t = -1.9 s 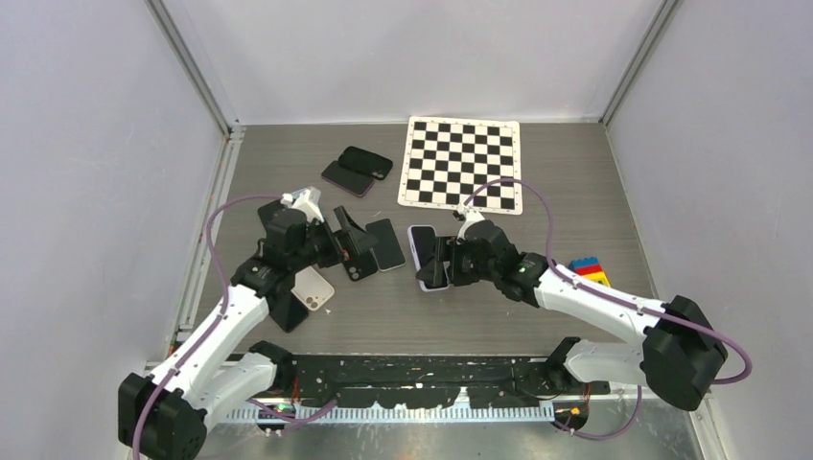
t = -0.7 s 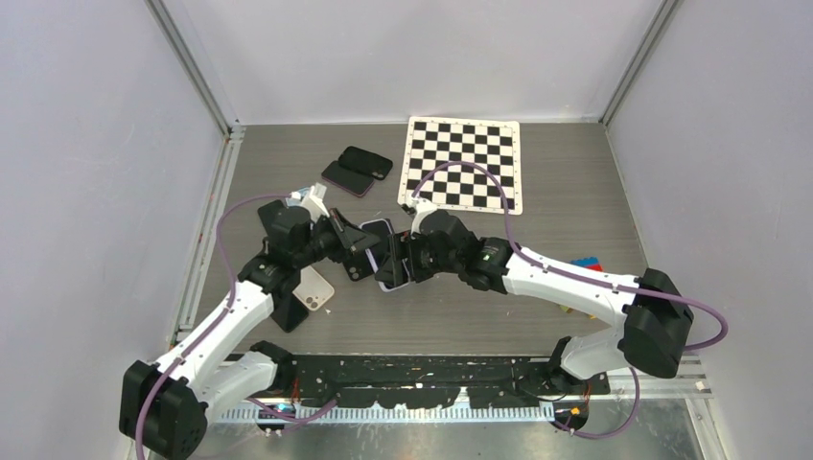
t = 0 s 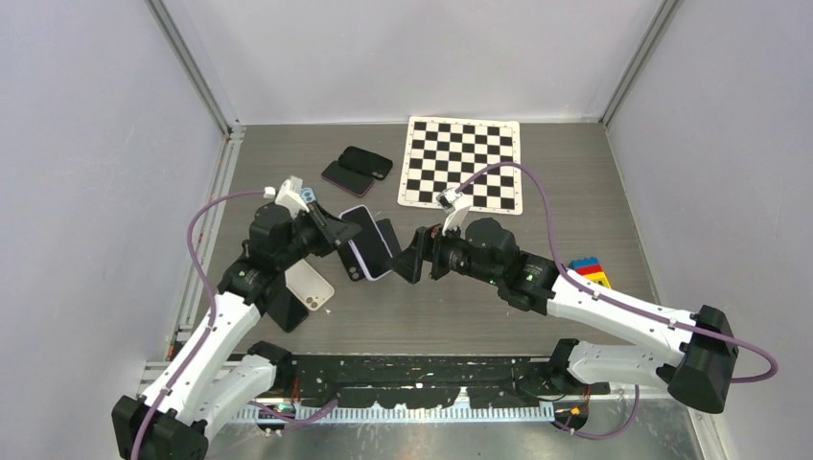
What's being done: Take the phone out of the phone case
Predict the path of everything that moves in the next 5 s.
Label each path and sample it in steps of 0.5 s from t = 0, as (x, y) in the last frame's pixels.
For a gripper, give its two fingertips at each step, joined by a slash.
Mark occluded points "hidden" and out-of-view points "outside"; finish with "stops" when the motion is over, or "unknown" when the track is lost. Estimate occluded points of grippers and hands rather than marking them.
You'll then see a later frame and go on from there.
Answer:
black-screen phone: (367, 243) (370, 218) (372, 205) (372, 201) (370, 200) (371, 204) (373, 212) (377, 222) stops
lilac phone case: (367, 243) (370, 218) (372, 205) (372, 201) (370, 200) (371, 204) (373, 212) (377, 222) stops
robot's left gripper: (356, 227)/(358, 226) (353, 199)/(354, 197) (355, 194)/(355, 191) (356, 194)/(356, 192) (356, 192)/(356, 189) (359, 199)/(358, 197) (358, 202)/(357, 199) (365, 206)/(365, 204) (370, 214)/(371, 213) stops
robot's right gripper: (388, 262)/(412, 251) (391, 255)/(397, 252) (383, 251)/(392, 247) (380, 239)/(385, 237) (379, 235)/(383, 234) (386, 239)/(390, 236) (389, 259)/(405, 243) (416, 247)/(427, 237) (410, 254)/(411, 253) stops

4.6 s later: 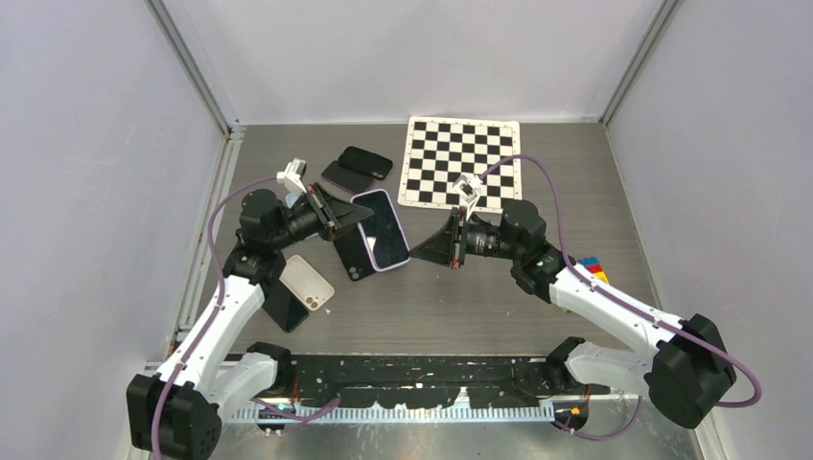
black-screen phone: (381, 230) (379, 223) (378, 216) (379, 208) (380, 208) (379, 218) (377, 231) (381, 221) (381, 225) (380, 229) (386, 232)
lilac phone case: (381, 230) (379, 223) (378, 216) (379, 208) (380, 208) (379, 218) (377, 231) (381, 221) (381, 225) (380, 229) (386, 232)
robot's left gripper: (372, 212)/(372, 211) (371, 208)/(372, 206) (368, 200)/(368, 198) (367, 188)/(367, 186) (368, 190)/(368, 188) (370, 194)/(370, 192) (376, 205)/(376, 203) (378, 197)/(377, 195) (379, 200)/(379, 198) (380, 203)/(380, 202) (390, 206)/(390, 205)
robot's right gripper: (411, 252)/(411, 252) (411, 246)/(411, 246) (412, 236)/(412, 235) (436, 245)/(438, 244) (414, 260)/(420, 245) (408, 242)/(408, 239) (397, 275)/(397, 273) (393, 277)/(394, 273) (406, 282)/(409, 263) (392, 269)/(392, 267) (394, 274)/(395, 272)

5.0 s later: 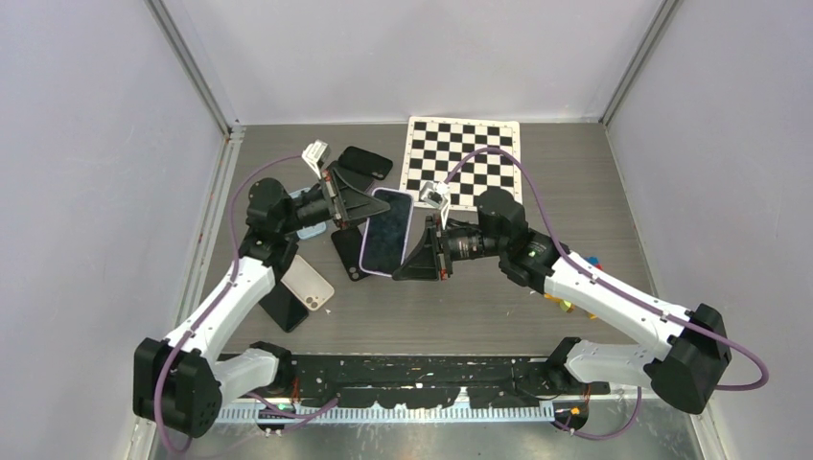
robot's right gripper: (395, 275)/(395, 272) (397, 276)/(398, 273) (397, 273)/(398, 268) (391, 270)/(395, 261) (386, 278)/(387, 273) (385, 280)/(386, 275) (381, 276)/(383, 272) (378, 269)/(380, 266) (384, 265)/(388, 260) (394, 259)/(397, 256) (396, 247)/(412, 237)

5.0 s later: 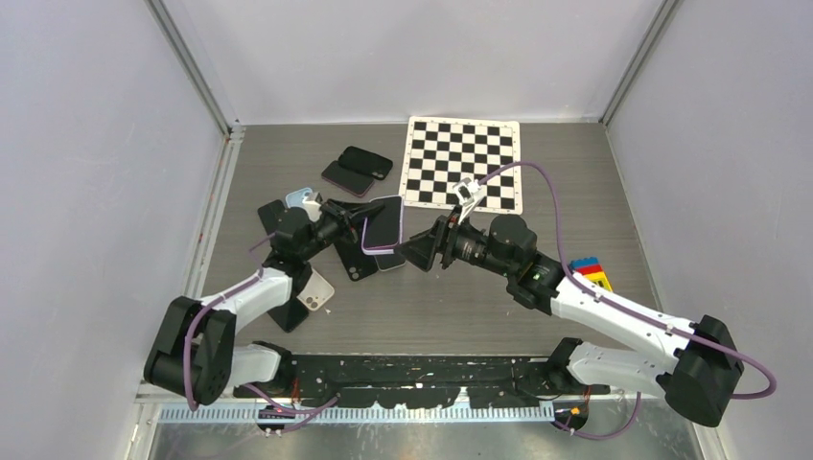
black-screen phone: (382, 224) (377, 224) (377, 225) (376, 225) (375, 225) (369, 219) (364, 214) (368, 208) (383, 201) (392, 204) (399, 213)
lilac phone case: (382, 225) (377, 225) (377, 226) (376, 226) (375, 226) (369, 222) (364, 217) (368, 211) (380, 205) (389, 208) (398, 215)
robot's left gripper: (383, 207)/(382, 203) (375, 207)/(374, 204) (375, 209)/(373, 205) (373, 210)/(372, 206) (371, 211)/(370, 207) (361, 208)/(360, 204) (353, 203)/(351, 200) (352, 198)/(350, 194) (358, 179)/(357, 175) (390, 185)/(388, 182) (396, 194)/(396, 191)
robot's right gripper: (396, 247)/(411, 237) (392, 245)/(404, 239) (394, 244)/(406, 239) (394, 241)/(401, 239) (388, 246)/(396, 243) (389, 238)/(396, 237) (387, 233)/(392, 234) (387, 229)/(391, 231) (387, 223)/(390, 225) (394, 236)/(402, 239) (434, 223)/(444, 224)

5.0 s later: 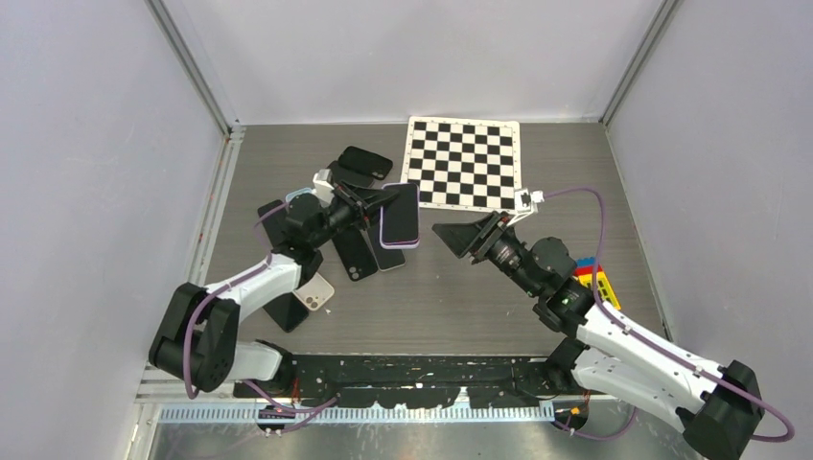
black-screen phone: (400, 213) (400, 212) (399, 211) (399, 210) (394, 207) (396, 211) (422, 215) (461, 235) (478, 244) (473, 236) (473, 238)
lilac phone case: (399, 216) (400, 215) (399, 214) (398, 212) (393, 210) (394, 214) (411, 224) (430, 238) stops
robot's left gripper: (397, 194)/(396, 191) (398, 194)/(397, 191) (398, 192)/(397, 189) (398, 189)/(398, 186) (396, 184)/(396, 182) (396, 188)/(396, 185) (404, 218)/(407, 207) (416, 254)/(424, 241) (419, 249)/(433, 238) (407, 250)/(426, 238) (389, 239)/(416, 227)
robot's right gripper: (435, 225)/(445, 225) (424, 236)/(428, 236) (415, 237)/(418, 238) (414, 236)/(418, 237) (403, 231)/(406, 234) (398, 219)/(400, 223) (429, 221)/(430, 222) (464, 241)/(465, 242) (481, 247)/(483, 249) (477, 239)/(489, 246) (456, 238)/(486, 242)

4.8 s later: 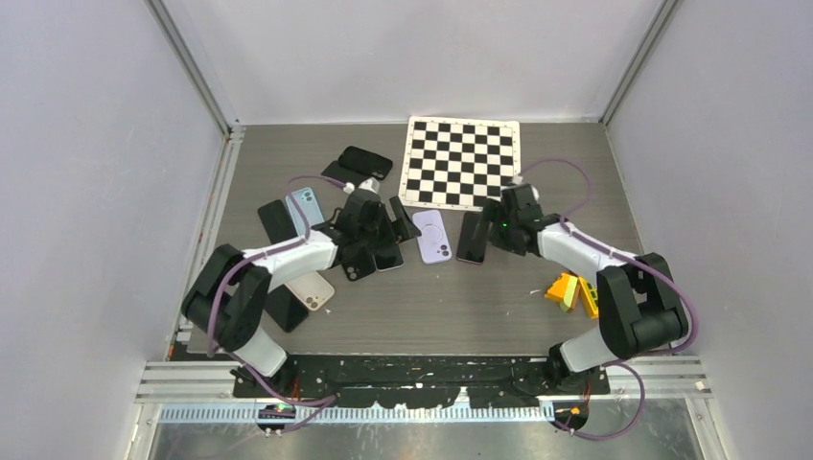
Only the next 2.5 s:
robot's left gripper: (394, 242)/(419, 232) (359, 232)/(389, 218) (338, 243)/(368, 227) (311, 249)/(345, 235) (248, 266)/(285, 252) (205, 287)/(243, 272)
robot's right gripper: (474, 237)/(503, 247) (420, 252)/(451, 246) (424, 250)/(453, 244) (435, 226)/(474, 226) (545, 212)/(586, 225) (603, 212)/(643, 234)

